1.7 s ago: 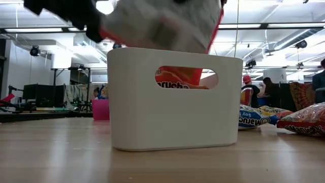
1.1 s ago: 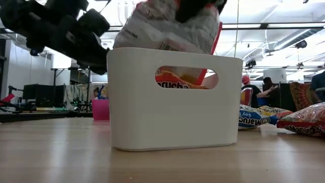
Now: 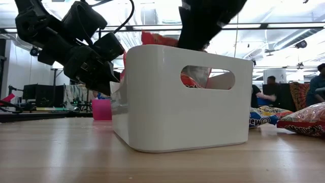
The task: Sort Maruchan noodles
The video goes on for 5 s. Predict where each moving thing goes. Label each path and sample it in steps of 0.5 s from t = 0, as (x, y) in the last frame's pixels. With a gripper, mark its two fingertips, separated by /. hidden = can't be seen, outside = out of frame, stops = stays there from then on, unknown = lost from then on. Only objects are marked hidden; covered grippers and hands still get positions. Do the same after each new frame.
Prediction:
red-orange Maruchan noodle packet: (169, 72) (168, 75) (168, 76) (169, 82) (168, 75) (170, 77) stops
robot's left gripper: (135, 98)/(131, 97) (134, 99)/(131, 97) (134, 99)/(131, 97) (134, 99)/(131, 97) (134, 98)/(131, 97) (135, 79)/(132, 76) (132, 63)/(128, 59) (128, 45)/(124, 39) (128, 30)/(123, 24) (134, 7)/(130, 2) (136, 4)/outside
robot's right gripper: (176, 69)/(176, 68) (175, 74)/(177, 73) (170, 44)/(174, 48) (168, 74)/(168, 74) (165, 52)/(165, 52) (169, 46)/(169, 46) (167, 57)/(171, 59) (180, 26)/(183, 32) (211, 31)/(211, 33) (231, 57)/(230, 62) (239, 87)/(239, 90)

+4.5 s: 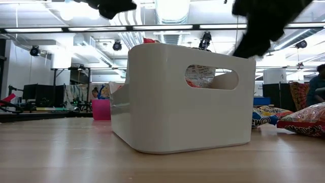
blue Maruchan noodle packet: (250, 117) (250, 117) (247, 118) (235, 116) (230, 115) (233, 114) (236, 114) (237, 114) (233, 106) (206, 63) (185, 38)
robot's left gripper: (134, 7)/(130, 2) (136, 4)/outside (137, 6)/(133, 2) (137, 6)/(133, 2) (137, 6)/(134, 1) (143, 11)/(140, 6) (143, 12)/(140, 8) (143, 12)/(140, 8) (143, 12)/(140, 8) (144, 9)/(141, 5) outside
robot's right gripper: (231, 57)/(230, 62) (239, 87)/(239, 90) (245, 109)/(237, 110) (237, 118)/(235, 118) (226, 85)/(226, 85) (206, 61)/(206, 61) (225, 74)/(225, 78) (242, 108)/(239, 110) (238, 114)/(238, 115) (218, 74)/(218, 74) (186, 41)/(186, 41)

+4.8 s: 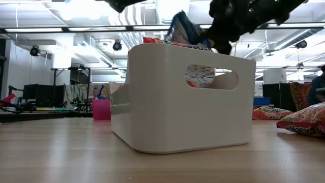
blue Maruchan noodle packet: (189, 37) (179, 38) (177, 39) (176, 39) (174, 36) (163, 30) (133, 35) (111, 65) (107, 91) (110, 96) (112, 98)
robot's left gripper: outside (163, 6)/outside (173, 31)/(175, 31) (172, 32)/(173, 32) (172, 31)/(172, 31) (162, 22)/(163, 21) (134, 24)/(136, 24) (110, 53)/(112, 54) (111, 79)/(113, 80) (118, 90)/(119, 91) (114, 83)/(117, 85)
robot's right gripper: (194, 45)/(194, 45) (181, 47)/(181, 47) (181, 48)/(181, 48) (179, 46)/(180, 50) (180, 39)/(181, 49) (182, 26)/(183, 38) (182, 25)/(185, 36) (182, 25)/(184, 36) (181, 27)/(184, 38) stops

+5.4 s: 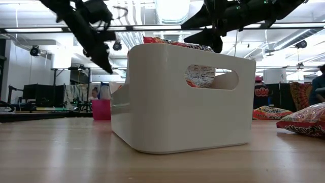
dark red Maruchan noodle packet: (311, 120) (311, 120) (311, 120) (309, 120) (297, 120) (262, 117) stops
robot's left gripper: (108, 72)/(110, 73) (112, 77)/(112, 77) (118, 58)/(118, 58) (121, 41)/(120, 40) stops
robot's right gripper: (181, 28)/(184, 39) (182, 31)/(185, 41) (204, 47)/(211, 61) outside (312, 118)/(312, 118) (258, 61)/(259, 62) (243, 67)/(260, 74) (235, 63)/(254, 74) (217, 49)/(238, 67) (245, 103)/(265, 106) (247, 114)/(265, 114)

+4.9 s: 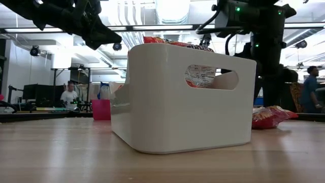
dark red Maruchan noodle packet: (262, 117) (261, 116) (261, 115) (261, 114) (261, 115) (261, 115) (262, 115) (259, 106) (255, 99) hidden hidden
robot's right gripper: (247, 114)/(266, 114) (250, 114)/(260, 114) (254, 113)/(256, 113) (238, 76)/(238, 76) (249, 63)/(250, 64) (246, 82)/(265, 87) (249, 121)/(263, 120) (251, 107)/(251, 108) (238, 78)/(238, 78) (212, 62)/(212, 62) (219, 86)/(219, 86)

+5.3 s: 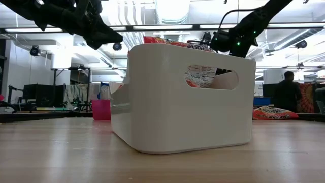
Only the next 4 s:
robot's right gripper: (218, 94)/(220, 94) (218, 86)/(222, 87) (217, 101)/(217, 101) (215, 95)/(215, 95) (221, 105)/(221, 105) (219, 79)/(219, 79) (261, 83)/(261, 83) (273, 95)/(273, 95) (271, 105)/(271, 105)

